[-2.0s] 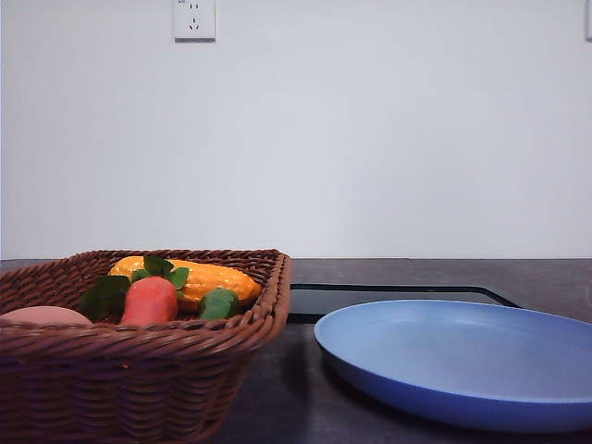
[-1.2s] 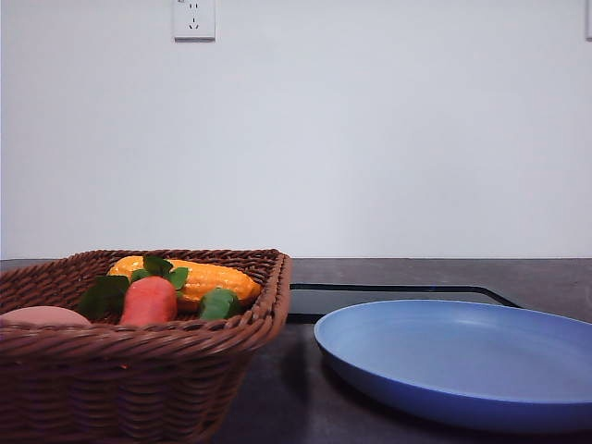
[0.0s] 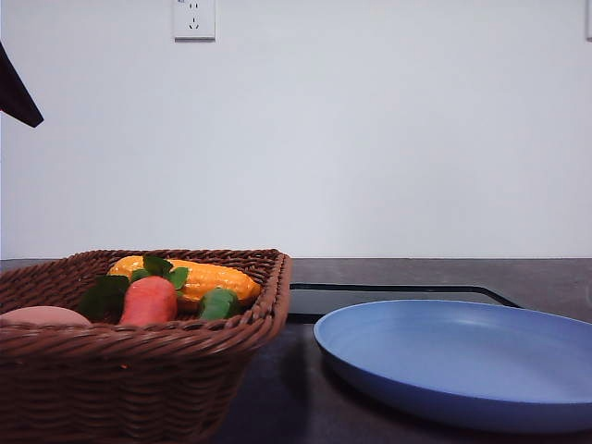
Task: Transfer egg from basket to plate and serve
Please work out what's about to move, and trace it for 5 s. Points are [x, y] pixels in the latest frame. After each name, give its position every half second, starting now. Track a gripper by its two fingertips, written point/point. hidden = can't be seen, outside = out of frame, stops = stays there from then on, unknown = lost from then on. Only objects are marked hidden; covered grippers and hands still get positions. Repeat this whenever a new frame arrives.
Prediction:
brown egg: [43, 340] [43, 340] [43, 340] [43, 340] [43, 340] [40, 341] [40, 341] [152, 256] [265, 172] [356, 126] [362, 198]
blue plate: [487, 364] [481, 361] [475, 358] [480, 244] [487, 198] [486, 195] [486, 195] [458, 208] [429, 222] [407, 232] [409, 237]
left gripper: [38, 125]/[35, 121] [37, 126]/[35, 123] [37, 128]/[34, 124] [12, 160]/[3, 155] [40, 300]/[30, 282] [37, 357]/[35, 338] [35, 358]/[35, 341] [164, 266]/[141, 260] [293, 175]/[247, 178] [397, 127]/[333, 134] [397, 211]/[337, 203]
right gripper: outside outside [587, 343]/[590, 363] outside outside outside outside outside outside [524, 245]/[543, 263] [527, 248]/[546, 266]

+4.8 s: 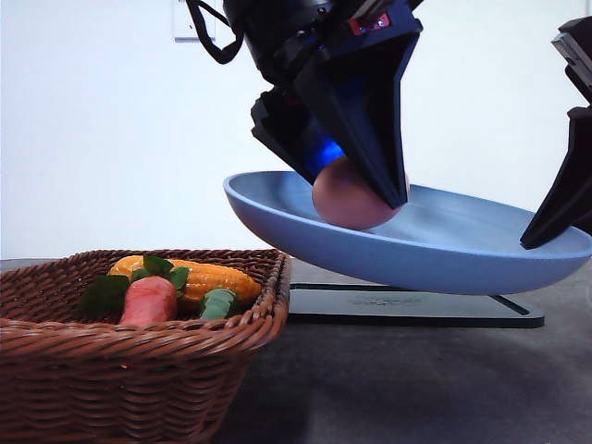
brown egg: [360, 192] [365, 207] [396, 181] [450, 244] [357, 279] [341, 276] [339, 275] stops
blue plate: [407, 232] [413, 244] [412, 211] [420, 254] [403, 288] stops
left gripper: [399, 204]/[337, 197] [396, 220]/[337, 212] [348, 74]/[300, 102] outside outside outside outside outside [16, 58]/[11, 55] outside outside
right gripper: [524, 245]/[543, 263] [532, 253]/[550, 271] [528, 215]/[546, 230] [509, 248]/[524, 254] [476, 284]/[487, 288] [462, 281]/[486, 295] [497, 178]/[511, 184] [524, 109]/[534, 114] [551, 45]/[558, 49] [566, 15]/[573, 18] [568, 11]/[575, 14]

